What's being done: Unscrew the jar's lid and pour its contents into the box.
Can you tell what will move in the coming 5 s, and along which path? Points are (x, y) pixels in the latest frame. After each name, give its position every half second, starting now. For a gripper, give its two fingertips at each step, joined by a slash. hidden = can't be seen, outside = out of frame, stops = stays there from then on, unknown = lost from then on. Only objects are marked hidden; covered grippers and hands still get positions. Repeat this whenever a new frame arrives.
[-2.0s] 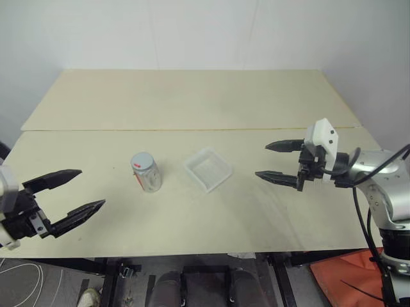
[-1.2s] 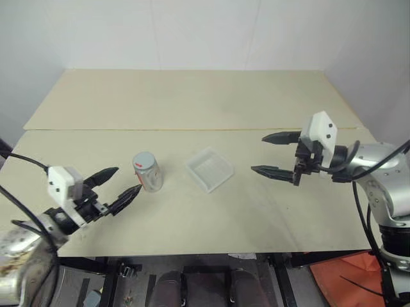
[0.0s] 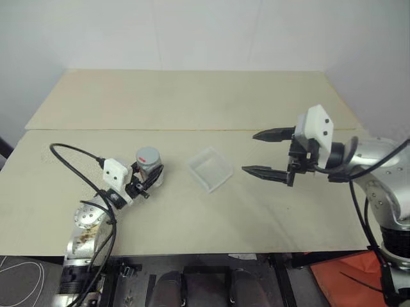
silver jar with red stripe: (151, 169) (171, 150) (178, 153) (179, 156) (179, 157) (179, 157) (179, 157) (180, 154) (168, 153) (169, 155) (173, 153)
gray lid with red arrow: (148, 157) (166, 130) (174, 132) (176, 136) (176, 138) (176, 138) (176, 138) (177, 134) (164, 134) (165, 136) (170, 134)
left gripper: (145, 158)/(163, 165) (177, 138)/(186, 154) (183, 142)/(192, 159) (185, 144)/(194, 162) (185, 145)/(194, 163) (184, 145)/(193, 163) (184, 145)/(192, 163) (186, 143)/(194, 161) (174, 142)/(182, 159) (175, 145)/(183, 163) (179, 143)/(187, 160)
right gripper: (252, 137)/(242, 168) (188, 114)/(177, 146) (177, 118)/(166, 149) (170, 124)/(161, 149) (169, 124)/(161, 150) (175, 118)/(166, 148) (181, 112)/(171, 147) (168, 114)/(154, 144) (184, 113)/(171, 140) (197, 107)/(182, 130) (179, 109)/(163, 136)

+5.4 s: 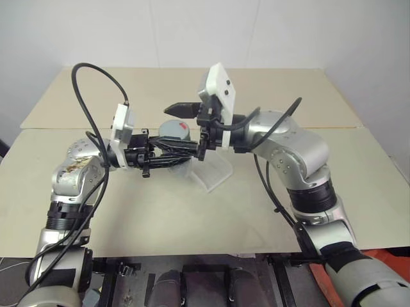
silver jar with red stripe: (177, 152) (174, 152) (171, 154) (174, 156) (175, 155) (172, 153) stops
gray lid with red arrow: (174, 132) (171, 132) (168, 135) (171, 137) (172, 136) (169, 134) (166, 134) (167, 134) (169, 135) (174, 128) (205, 110)
right gripper: (163, 111)/(148, 141) (175, 113)/(162, 144) (193, 110)/(180, 138) (180, 113)/(167, 143) (167, 116)/(154, 147) (172, 118)/(160, 148) (195, 111)/(183, 138) (195, 121)/(186, 151) (169, 117)/(158, 149) (169, 117)/(161, 140) (201, 102)/(191, 117)

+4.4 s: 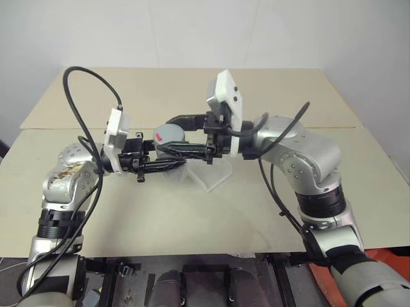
silver jar with red stripe: (172, 155) (172, 155) (166, 143) (167, 138) (186, 135) (206, 132) (188, 116) (162, 118) (195, 110) (212, 126) (191, 111)
gray lid with red arrow: (169, 136) (193, 100) (254, 152) (256, 168) stops
left gripper: (179, 145)/(187, 162) (179, 146)/(186, 163) (174, 133)/(181, 148) (172, 130)/(182, 143) (194, 130)/(201, 140) (215, 130)/(220, 136) (190, 113)/(200, 117) (156, 112)/(172, 116) (203, 105)/(210, 109) (222, 125)/(226, 128) (194, 98)/(202, 112)
right gripper: (165, 124)/(156, 148) (188, 91)/(178, 107) (252, 148)/(243, 155) (259, 162)/(248, 172) (250, 154)/(238, 168) (240, 146)/(228, 165) (240, 141)/(227, 161) (243, 139)/(230, 159) (241, 137)/(228, 158) (241, 134)/(226, 155) (245, 133)/(230, 155)

